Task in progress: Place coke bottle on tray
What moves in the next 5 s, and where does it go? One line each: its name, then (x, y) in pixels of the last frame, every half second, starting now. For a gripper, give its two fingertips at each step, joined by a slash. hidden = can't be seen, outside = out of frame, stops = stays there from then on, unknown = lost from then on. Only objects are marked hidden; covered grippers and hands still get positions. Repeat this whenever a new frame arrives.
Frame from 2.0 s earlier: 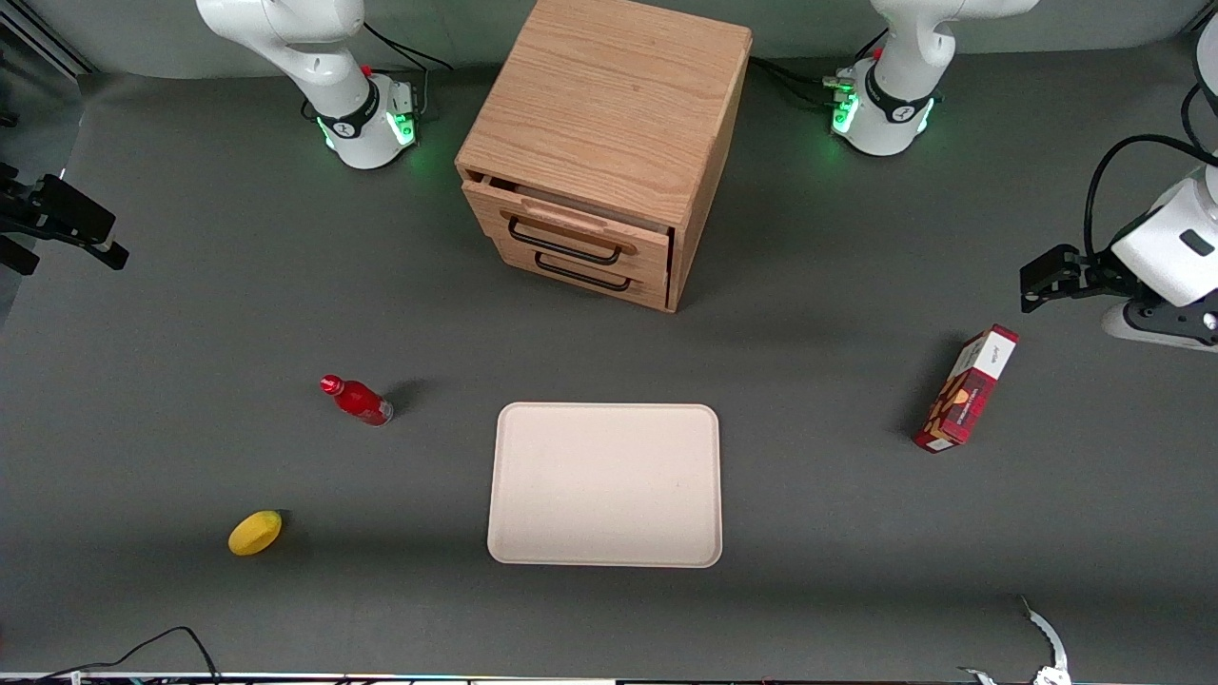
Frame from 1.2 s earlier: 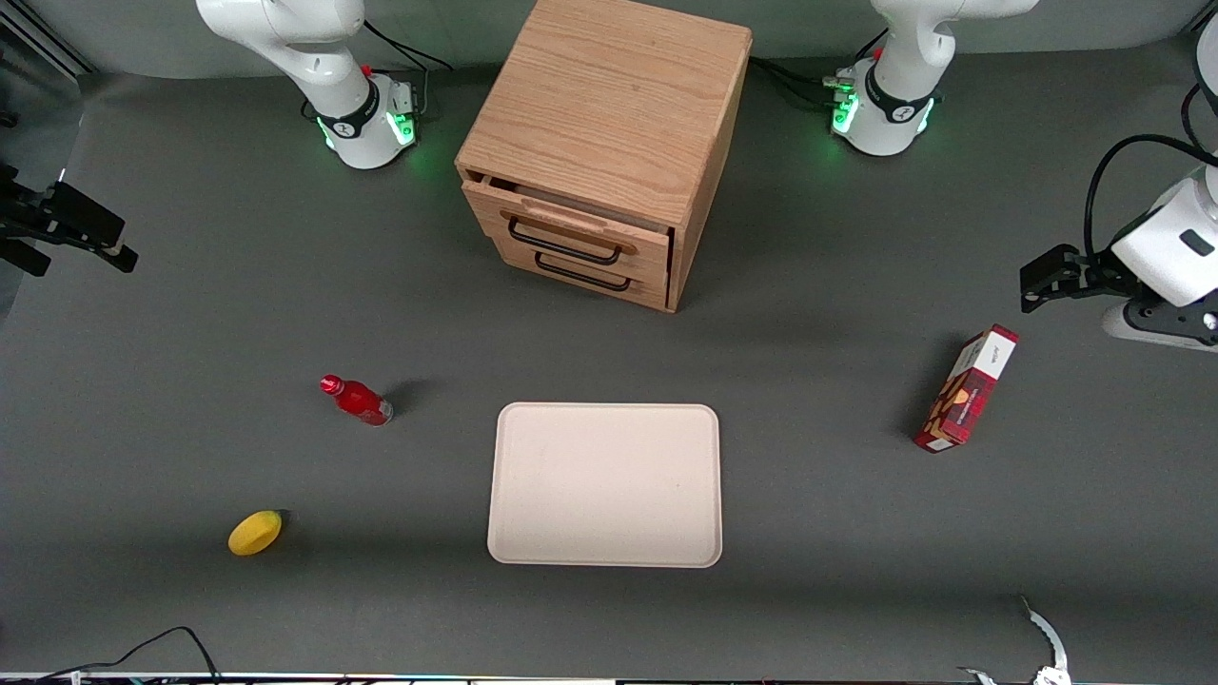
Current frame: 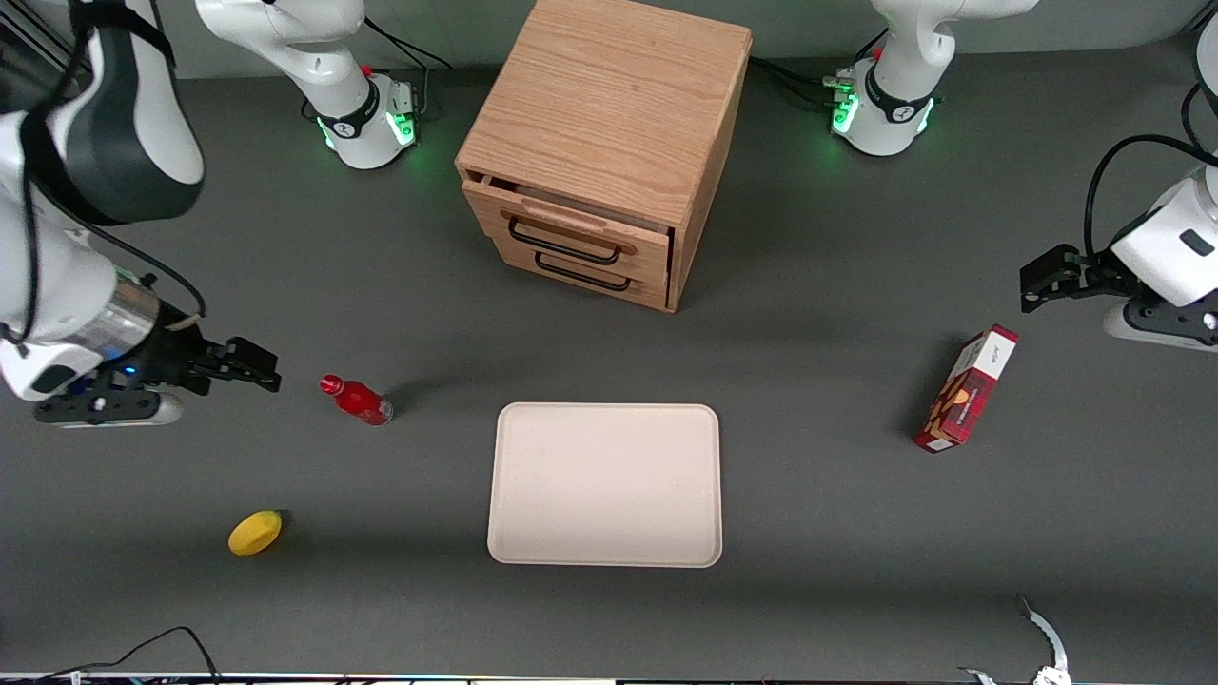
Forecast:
red coke bottle: (360, 400) (360, 400) (360, 400) (360, 400) (360, 400) (360, 400) (357, 400) (355, 400) (344, 400) (298, 385) (253, 369)
gripper: (213, 390)/(277, 386) (260, 404)/(318, 402) (296, 404)/(349, 400) (313, 394)/(364, 391) (310, 387)/(360, 383) (315, 386)/(355, 383) (327, 384)/(345, 383) (327, 384)/(344, 383) (316, 383)/(334, 382) (263, 370)/(283, 369) (194, 336)/(218, 336)

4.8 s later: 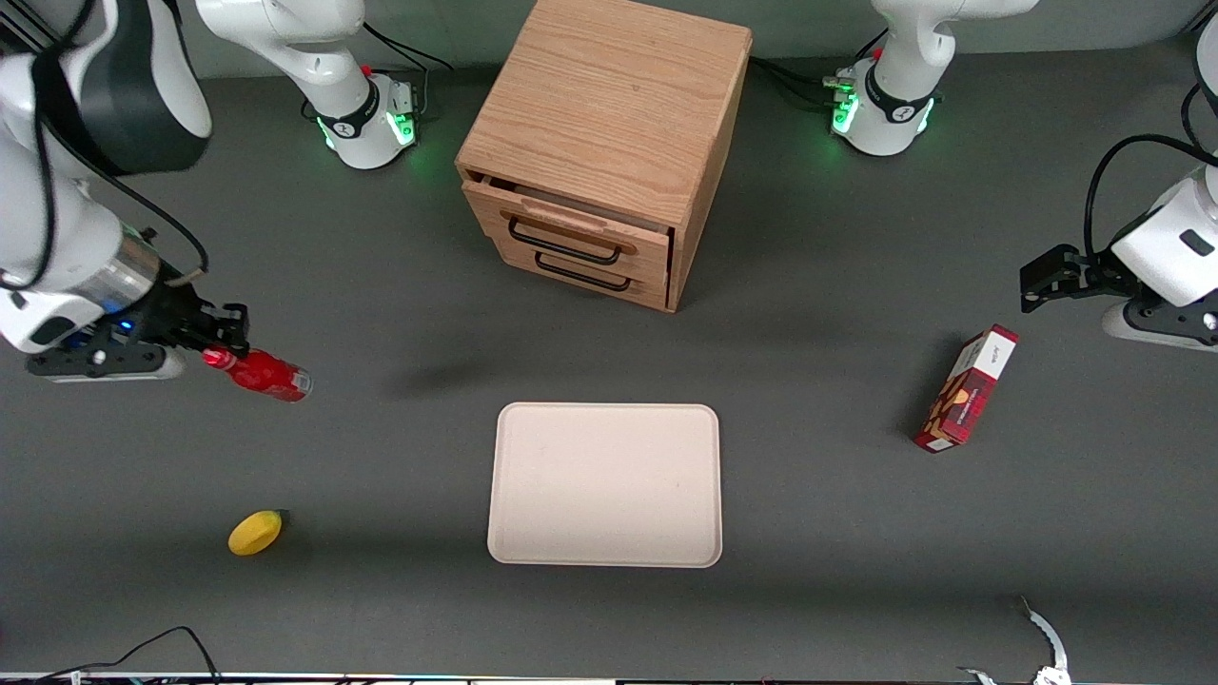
red coke bottle: (263, 373) (240, 364) (361, 391) (438, 426) (477, 467) (494, 500) (510, 518) (519, 518) stops
gripper: (221, 352)/(243, 352) (199, 344)/(223, 344) (327, 372)/(350, 373) (408, 409)/(430, 410) (452, 454)/(472, 455) (468, 490)/(488, 491) (484, 503)/(504, 504) (500, 500)/(518, 501) (483, 500)/(526, 503) (467, 501)/(527, 505) (395, 460)/(458, 470)

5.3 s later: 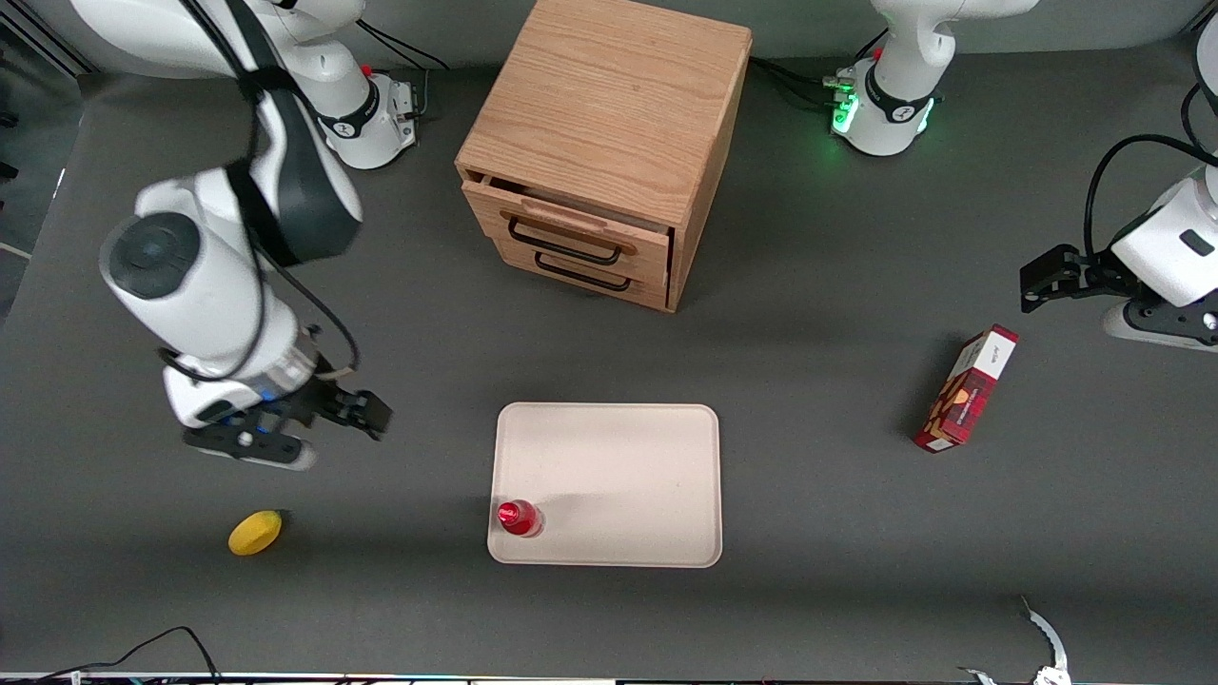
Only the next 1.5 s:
gripper: (310, 419)/(374, 430) (178, 356)/(248, 359) (141, 321)/(212, 324) (78, 271)/(153, 274)

